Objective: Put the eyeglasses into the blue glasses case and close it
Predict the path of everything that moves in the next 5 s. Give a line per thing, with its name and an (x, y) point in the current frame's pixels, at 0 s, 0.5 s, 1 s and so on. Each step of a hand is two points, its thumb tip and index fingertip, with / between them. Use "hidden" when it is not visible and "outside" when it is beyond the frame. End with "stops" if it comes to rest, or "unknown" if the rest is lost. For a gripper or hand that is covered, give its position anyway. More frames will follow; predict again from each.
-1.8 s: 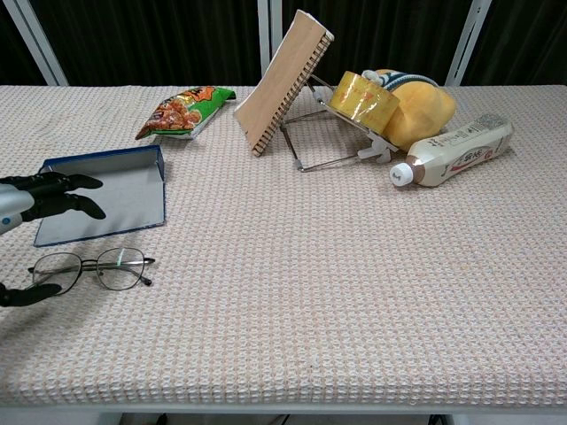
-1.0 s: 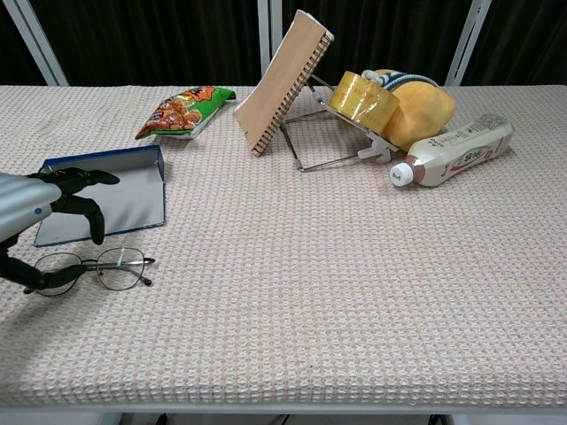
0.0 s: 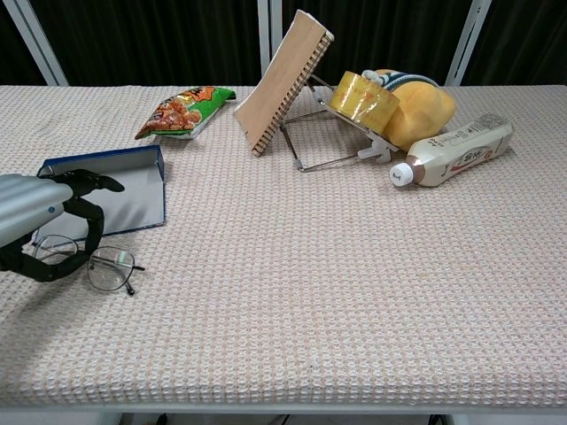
thin-framed eyeglasses: (85, 262) (91, 219) (107, 189) (110, 177) (99, 177) stops
five-fingered robot hand: (87, 255)/(89, 251) (90, 211)/(93, 206) (107, 183)/(110, 177) (111, 172)/(112, 166) (99, 172)/(100, 166) (92, 170)/(97, 166) (92, 163)/(103, 151) (109, 199)/(110, 175) (137, 211)/(113, 209) (136, 217)/(114, 210) (111, 228)/(111, 208)

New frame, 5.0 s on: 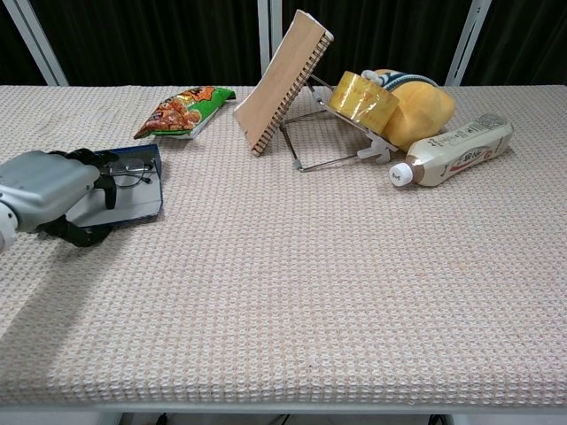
blue glasses case: (101, 189) (100, 180) (103, 184) (117, 191) (124, 192) (124, 192) (124, 192) (124, 193) (120, 196) (118, 199) (124, 197)
five-fingered robot hand: (111, 228)/(111, 208) (85, 192)/(92, 172) (79, 177)/(88, 160) (101, 178)/(121, 147) (120, 181)/(147, 118) (99, 180)/(136, 93) (85, 192)/(152, 118) (91, 205)/(156, 159) (96, 208)/(139, 180) (97, 209)/(134, 182) outside

